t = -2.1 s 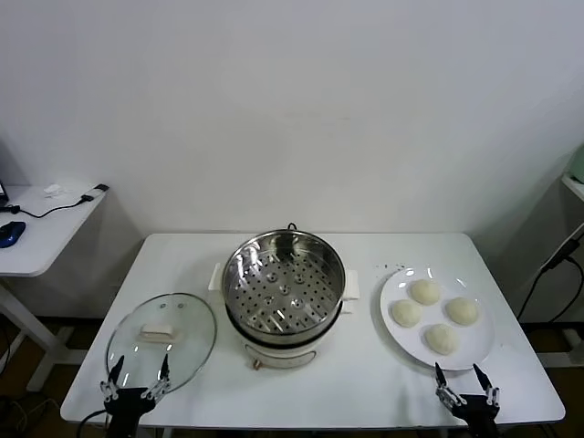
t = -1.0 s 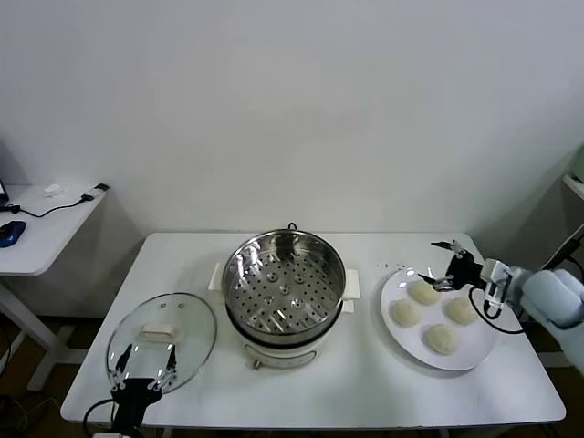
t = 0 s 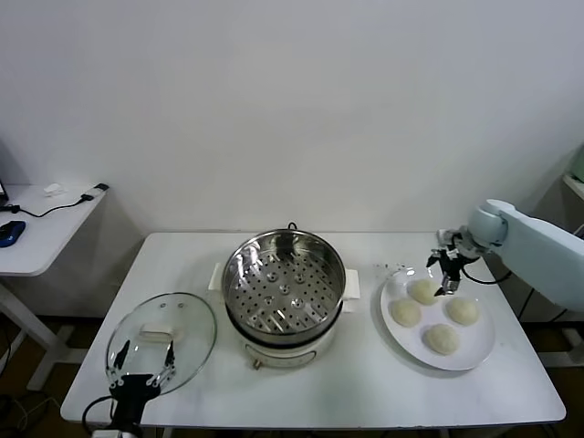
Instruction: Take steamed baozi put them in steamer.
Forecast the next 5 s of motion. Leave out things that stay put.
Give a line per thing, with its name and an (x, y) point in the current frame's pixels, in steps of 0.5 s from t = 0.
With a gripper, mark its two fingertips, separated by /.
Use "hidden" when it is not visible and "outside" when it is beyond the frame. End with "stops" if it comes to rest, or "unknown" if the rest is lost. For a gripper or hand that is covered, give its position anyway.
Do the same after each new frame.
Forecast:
white baozi: (424, 292) (423, 291) (422, 287) (405, 260) (334, 230) (300, 252) (286, 261) stops
robot's left gripper: (127, 341)/(170, 341) (130, 344)/(172, 343) (130, 346)/(172, 345) (136, 345)/(179, 346) (139, 343)/(182, 344) (144, 342)/(187, 343) (143, 342)/(185, 343) (144, 341)/(186, 341) (143, 341)/(185, 342) stops
robot's right gripper: (429, 271)/(435, 299) (427, 278)/(432, 305) (427, 281)/(431, 303) (398, 229)/(407, 252) (302, 233)/(329, 249) (283, 254)/(311, 258) (275, 259)/(301, 263) (273, 255)/(306, 260) (337, 218)/(367, 241) (408, 266)/(423, 300) (421, 290)/(427, 321)

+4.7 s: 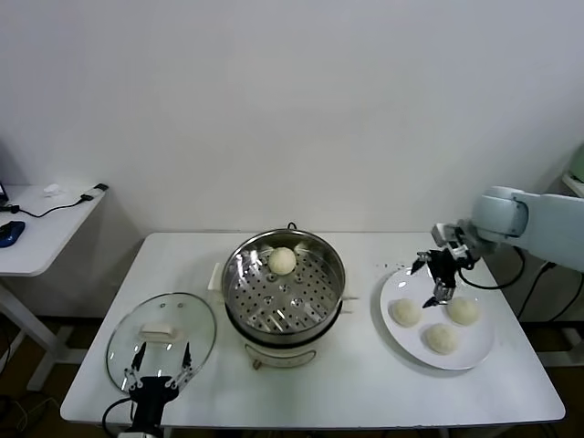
white baozi: (406, 313) (406, 313) (405, 313) (404, 292) (362, 255) (294, 251) (263, 273) (252, 284) stops
robot's left gripper: (143, 343)/(186, 342) (142, 348)/(184, 347) (144, 349)/(186, 348) (148, 349)/(190, 348) (153, 346)/(195, 347) (154, 342)/(196, 343) (156, 340)/(198, 341) (158, 339)/(200, 340) (155, 341)/(197, 341) (149, 336)/(192, 336) (150, 338)/(192, 337)
robot's right gripper: (419, 279)/(429, 312) (416, 296)/(421, 327) (409, 301)/(411, 328) (409, 290)/(411, 312) (366, 224)/(367, 248) (290, 248)/(290, 274) (264, 267)/(264, 291) (258, 273)/(257, 301) (258, 252)/(260, 286) (364, 231)/(373, 265) (442, 287)/(455, 322)

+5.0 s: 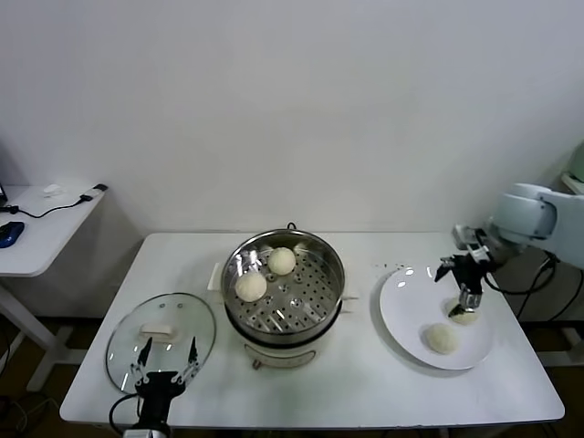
white baozi: (442, 339) (442, 339) (441, 336) (440, 326) (438, 316) (393, 314) (338, 315) (282, 316) (277, 318) stops
robot's right gripper: (442, 287)/(455, 322) (454, 315)/(465, 350) (449, 323)/(458, 357) (441, 324)/(448, 355) (440, 314)/(447, 338) (369, 225)/(384, 248) (291, 278)/(318, 288) (273, 313)/(300, 318) (264, 317)/(301, 323) (300, 268)/(337, 283) (425, 238)/(449, 268)

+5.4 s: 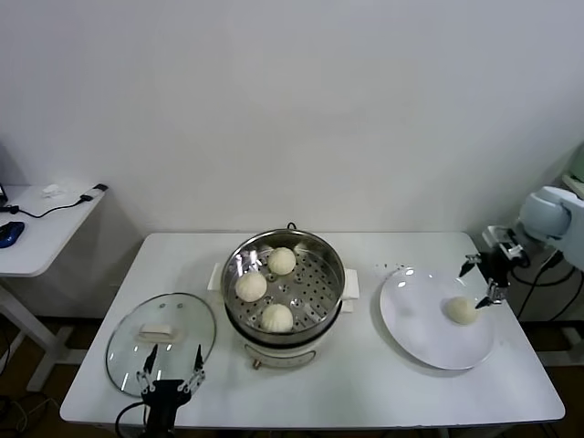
white baozi: (463, 310) (462, 310) (462, 310) (454, 304) (418, 275) (381, 246) (330, 249) (310, 271) (314, 286) stops
robot's left gripper: (155, 344)/(197, 344) (154, 349)/(196, 348) (155, 349)/(197, 349) (158, 349)/(200, 349) (158, 350)/(200, 349) (161, 345)/(203, 346) (164, 343)/(206, 344) (162, 344)/(204, 344) (159, 342)/(201, 341) (146, 344)/(188, 340) (134, 336)/(178, 332)
robot's right gripper: (465, 279)/(480, 311) (475, 290)/(485, 321) (467, 294)/(475, 325) (464, 298)/(473, 325) (463, 300)/(471, 321) (414, 240)/(419, 261) (325, 237)/(329, 260) (315, 267)/(319, 290) (319, 275)/(323, 299) (313, 264)/(321, 297) (328, 189)/(320, 221)

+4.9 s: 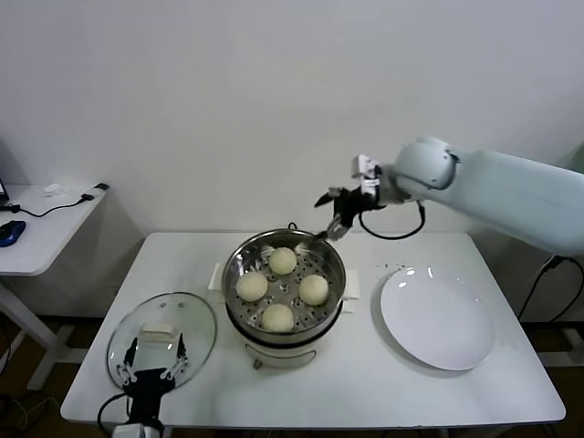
glass lid with white handle: (162, 344) (162, 344) (162, 344) (162, 344) (162, 344) (161, 344) (161, 344) (150, 330) (132, 307) (131, 283) (201, 260)
robot's left gripper: (135, 339)/(179, 335) (129, 323)/(173, 319) (122, 322)/(166, 321) (103, 318)/(144, 325) (140, 331)/(159, 346) (144, 320)/(156, 337) (149, 311)/(157, 325) (151, 318)/(153, 322) (139, 313)/(140, 314) (102, 256)/(104, 258) (176, 229)/(178, 232)
robot's right gripper: (319, 210)/(316, 243) (390, 167)/(366, 191) (451, 236)/(418, 245) (469, 311)/(433, 313) (475, 338)/(438, 336) (479, 350)/(440, 347) (474, 357)/(436, 353) (473, 359)/(435, 356) (472, 361)/(434, 358) stops

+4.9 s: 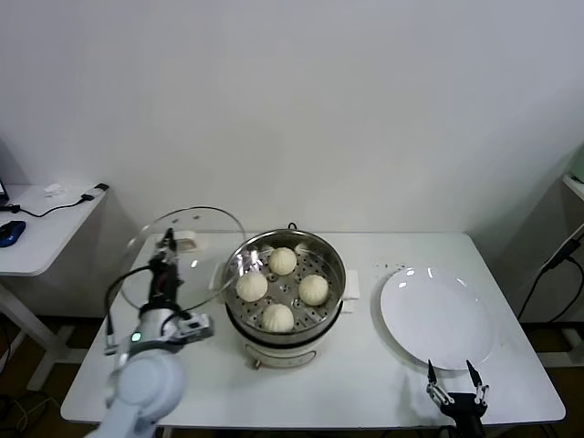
glass lid with white handle: (182, 259) (276, 265) (279, 271) (282, 278) stops
robot's left gripper: (154, 230)/(156, 233) (254, 236)/(255, 238) (287, 243)/(288, 245) (279, 248)/(280, 250) (275, 251)/(276, 253) (277, 246)/(278, 257) (272, 243)/(279, 269) (227, 229)/(254, 253) (153, 274)/(193, 287) (135, 318)/(173, 321) (132, 329)/(170, 329)
robot's right gripper: (472, 362)/(433, 360) (474, 364)/(435, 361) (478, 366)/(438, 363) (478, 365)/(438, 362) (478, 363)/(438, 360) (474, 363)/(434, 361) (467, 365)/(428, 364) (473, 352)/(433, 350) stops

